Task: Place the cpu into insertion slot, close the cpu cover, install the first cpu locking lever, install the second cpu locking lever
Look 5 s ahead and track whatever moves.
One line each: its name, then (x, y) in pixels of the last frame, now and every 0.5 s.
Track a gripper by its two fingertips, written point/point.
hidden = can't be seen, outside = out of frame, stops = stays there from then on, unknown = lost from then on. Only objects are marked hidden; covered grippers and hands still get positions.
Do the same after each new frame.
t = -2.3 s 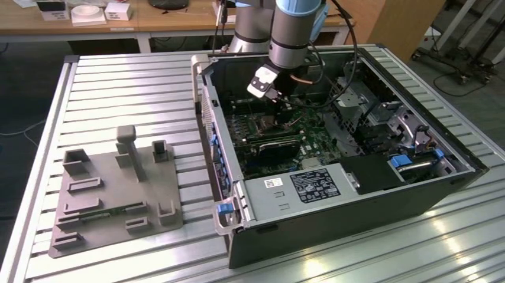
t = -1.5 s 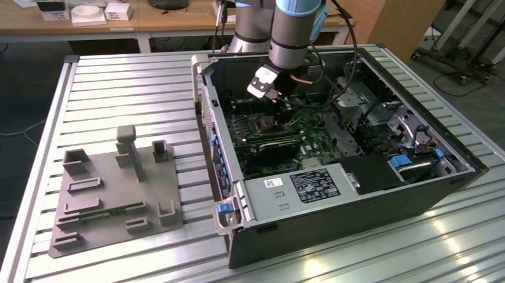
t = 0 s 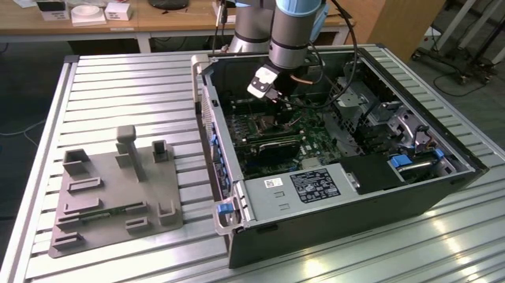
gripper: (276, 130)/(270, 119) (276, 130)/(270, 118) (277, 131)/(270, 117) (277, 131)/(270, 117) (277, 130)/(270, 117) (277, 129)/(271, 115) (277, 126)/(271, 115) (276, 122)/(273, 117) (275, 118)/(275, 117) stops

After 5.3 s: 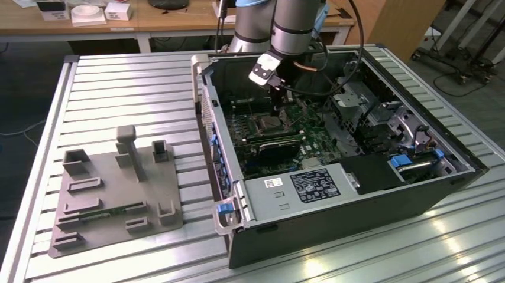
gripper: (275, 117)/(275, 117) (275, 116)/(275, 116) (275, 116)/(275, 115) (276, 115)/(276, 115) (278, 115)/(278, 115) (279, 113)/(279, 112) (280, 110)/(280, 110) (280, 109)/(280, 108) (281, 106)/(281, 106) (283, 105)/(283, 105) (289, 104)/(289, 104)

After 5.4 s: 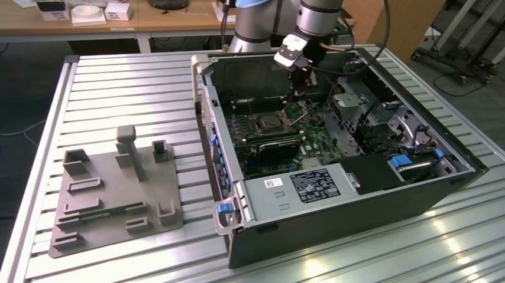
gripper: (294, 103)/(294, 103) (300, 102)/(300, 102) (303, 101)/(303, 101) (304, 102)/(304, 101) (304, 102)/(304, 102) (304, 102)/(304, 101) (306, 101)/(306, 101) (308, 102)/(308, 102) (310, 103)/(310, 103) stops

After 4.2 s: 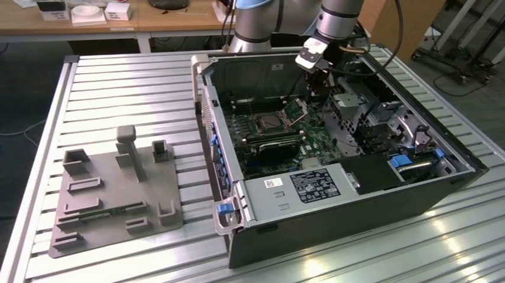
gripper: (310, 103)/(310, 103) (309, 105)/(309, 105) (308, 107)/(308, 107) (308, 108)/(308, 108) (307, 108)/(307, 108) (306, 108)/(306, 108) (305, 108)/(305, 108) (304, 109)/(304, 109) (303, 109)/(303, 109) stops

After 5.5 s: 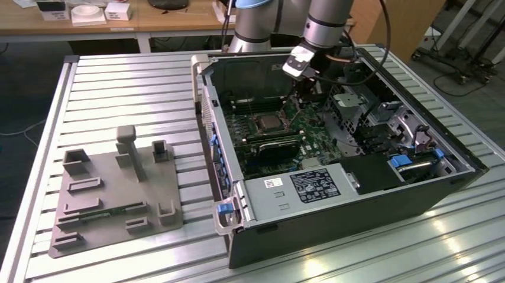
metal CPU socket cover: (291, 110) (290, 110) (289, 109) (287, 108) (285, 108) (275, 117) (271, 122) stops
gripper: (298, 109)/(298, 109) (297, 109)/(297, 109) (296, 110)/(296, 110) (293, 110)/(293, 110) (291, 110)/(291, 110) (288, 111)/(288, 111) (286, 112)/(286, 112) stops

